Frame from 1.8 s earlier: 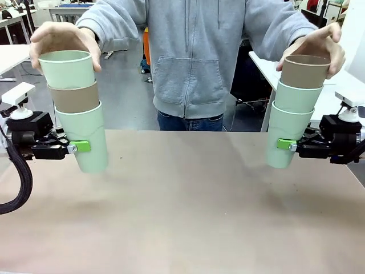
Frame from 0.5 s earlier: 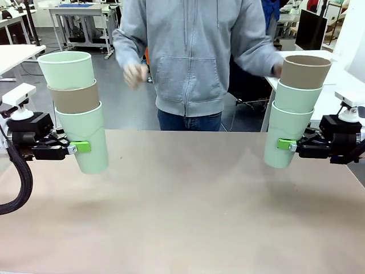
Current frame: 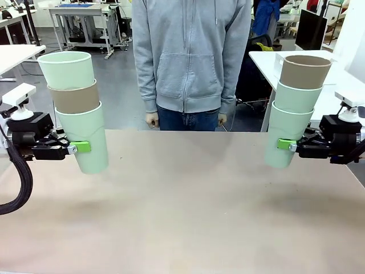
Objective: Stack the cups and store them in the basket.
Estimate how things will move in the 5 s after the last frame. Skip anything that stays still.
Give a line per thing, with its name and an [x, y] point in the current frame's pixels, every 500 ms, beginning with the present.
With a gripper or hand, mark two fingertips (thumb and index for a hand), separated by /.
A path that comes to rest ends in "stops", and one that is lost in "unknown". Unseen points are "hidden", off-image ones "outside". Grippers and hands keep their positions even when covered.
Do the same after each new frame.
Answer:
hand on the left: [157, 126]/[152, 127] [156, 127]/[151, 128] [149, 127]/[144, 128] [152, 130]/[147, 131] [153, 129]/[148, 131] [154, 128]/[150, 129] [159, 127]/[154, 129] [180, 129]/[176, 132] [209, 122]/[205, 124] [234, 106]/[230, 111] [250, 103]/[248, 107]
hand on the right: [219, 124]/[222, 125] [218, 126]/[222, 127] [220, 124]/[223, 126] [220, 126]/[223, 127] [219, 127]/[222, 128] [218, 126]/[222, 128] [218, 121]/[221, 123] [220, 103]/[221, 104] outside outside outside

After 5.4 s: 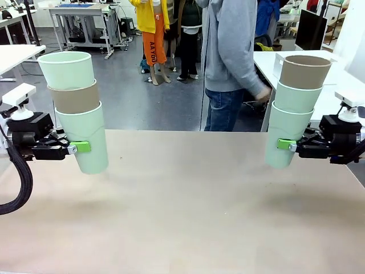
white plastic basket: [306, 69] [306, 69] [306, 69] [301, 62] [299, 54] [295, 54] [283, 64] [265, 77] [226, 88] [199, 101] [189, 141]
hand on the left: [271, 95]/[269, 100] [300, 81]/[301, 84] [329, 67]/[333, 69] [333, 60]/[337, 62] [317, 53]/[314, 56] [304, 50]/[299, 54] [277, 58]/[271, 62] [242, 68]/[235, 73] [188, 71]/[187, 82] [148, 80]/[142, 89] [132, 115]/[125, 123]
hand on the right: outside outside [279, 55]/[279, 60] outside [286, 30]/[283, 32] [284, 33]/[282, 35] [287, 40]/[286, 43] [286, 49]/[286, 54] [266, 63]/[265, 71] [249, 79]/[253, 84] [249, 118]/[254, 126]

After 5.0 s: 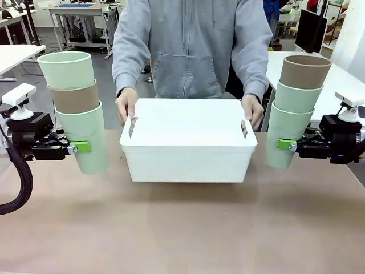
green cup stack with brown middle cup: [79, 111] [79, 111] [79, 111] [79, 111] [79, 111] [79, 111] [84, 108] [108, 97] [132, 86] [148, 105] [164, 124]
white plastic basket: [189, 141] [192, 151] [193, 154] [190, 153] [189, 152] [184, 153] stops
hand on the left: [132, 115]/[125, 123] [132, 123]/[125, 132] [133, 127]/[126, 137] [129, 126]/[121, 135] [128, 124]/[121, 134] [122, 140]/[116, 147] [122, 143]/[116, 150] [122, 144]/[116, 150] [121, 144]/[116, 151] [121, 143]/[115, 149] [121, 142]/[115, 146]
hand on the right: [249, 118]/[254, 126] [251, 129]/[256, 136] [252, 132]/[258, 139] [251, 130]/[256, 136] [250, 131]/[255, 138] [242, 120]/[248, 128] [245, 121]/[250, 129] [245, 123]/[250, 131] stops
robot's left gripper: [91, 148]/[103, 131] [91, 148]/[103, 131] [91, 148]/[103, 131] [91, 148]/[103, 131] [91, 148]/[103, 131] [91, 148]/[103, 131] [91, 148]/[103, 131] [89, 119]/[98, 106] [122, 120]/[129, 108] [153, 139]/[156, 124] [161, 152]/[163, 136]

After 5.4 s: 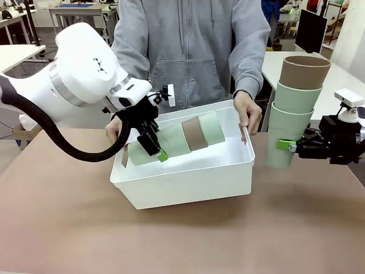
green cup stack with brown middle cup: [177, 139] [181, 151] [181, 154] [181, 159] [179, 169] [176, 176] [175, 173] [177, 168] [177, 167] [181, 168] [186, 170]
hand on the left: [121, 140]/[114, 144] [121, 142]/[116, 147] [124, 141]/[118, 147] [126, 141]/[121, 148] [128, 143]/[122, 149] [126, 141]/[120, 147] [123, 134]/[117, 141] [121, 121]/[115, 128] [121, 121]/[115, 128] [122, 117]/[115, 124] [122, 110]/[116, 117]
hand on the right: [244, 124]/[249, 132] [244, 122]/[249, 129] [245, 121]/[250, 129] [246, 125]/[252, 131] [248, 129]/[253, 135] [247, 128]/[253, 134] [248, 129]/[253, 135] [250, 129]/[255, 135] [250, 127]/[255, 133] [249, 131]/[254, 136] [247, 137]/[252, 141]
robot's left gripper: [165, 160]/[165, 146] [170, 170]/[169, 156] [173, 175]/[172, 160] [174, 176]/[172, 160] [173, 172]/[172, 155] [154, 147]/[157, 133] [95, 102]/[110, 92] [34, 108]/[54, 95] stops

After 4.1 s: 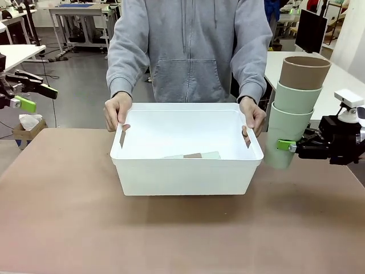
green cup stack with brown middle cup: [177, 167] [182, 168] [187, 170] [192, 172] [196, 172] [199, 173] [201, 175] [201, 178] [199, 178] [199, 175] [200, 174]
green cup stack with brown top cup: [293, 111] [293, 111] [293, 111] [293, 111] [293, 98] [266, 70] [226, 80] [197, 103] [188, 123] [184, 135] [182, 142]
white plastic basket: [186, 150] [184, 149] [181, 149] [178, 149] [182, 149] [186, 150] [187, 152] [187, 155] [185, 156] [185, 153] [186, 151]
hand on the left: [121, 122]/[115, 129] [122, 115]/[115, 122] [122, 109]/[116, 116] [123, 102]/[116, 109] [126, 102]/[120, 109] [129, 103]/[124, 111] [130, 105]/[125, 113] [130, 110]/[125, 117] [129, 112]/[123, 119] [129, 109]/[123, 117] [131, 108]/[125, 115]
hand on the right: [250, 127]/[255, 132] [249, 132]/[253, 137] [247, 138]/[251, 142] [245, 144]/[249, 147] [249, 145]/[253, 148] [252, 146]/[256, 149] [254, 146]/[258, 150] [253, 148]/[257, 152] [250, 150]/[255, 154] [250, 148]/[255, 153] [251, 146]/[255, 151]
robot's right gripper: [269, 131]/[275, 144] [269, 131]/[275, 144] [269, 131]/[275, 144] [269, 131]/[275, 144] [269, 122]/[274, 133] [256, 96]/[253, 105] [221, 100]/[213, 113] [207, 118]/[199, 133] [202, 133]/[195, 150] [197, 143]/[191, 159] [196, 146]/[191, 163]

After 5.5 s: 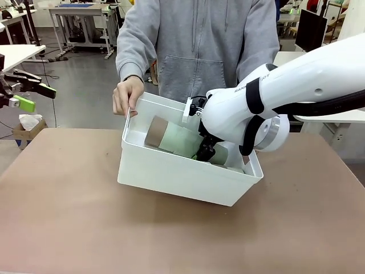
green cup stack with brown middle cup: [201, 173] [202, 173] [202, 171] [203, 169] [206, 167] [210, 164] [214, 162] [210, 164] [210, 163] [206, 144] [203, 133]
green cup stack with brown top cup: [186, 143] [193, 146] [194, 147] [195, 149] [197, 147] [202, 144] [206, 142] [204, 143] [204, 142] [200, 128] [198, 119]
white plastic basket: [188, 151] [189, 151] [190, 149] [190, 148] [192, 146] [194, 145] [196, 143] [193, 144] [193, 143] [189, 128] [187, 119]
hand on the left: [132, 108]/[126, 115] [133, 109]/[128, 116] [134, 107]/[128, 115] [135, 106]/[128, 114] [135, 106]/[129, 114] [134, 111]/[127, 118] [132, 115]/[126, 123] [131, 115]/[124, 123] [130, 113]/[124, 120] [133, 99]/[127, 106] [135, 90]/[129, 97]
hand on the right: [252, 145]/[256, 150] [252, 144]/[257, 150] [252, 143]/[257, 147] [253, 141]/[258, 145] [255, 138]/[260, 141] [258, 129]/[263, 134] [261, 120]/[266, 127] [259, 123]/[263, 130] [258, 123]/[263, 130] [251, 108]/[255, 116] [246, 99]/[250, 107]
robot's right gripper: [198, 142]/[192, 161] [199, 140]/[193, 160] [208, 132]/[203, 152] [219, 124]/[216, 145] [248, 95]/[248, 114] [329, 70]/[334, 87] [352, 84]/[359, 102] stops

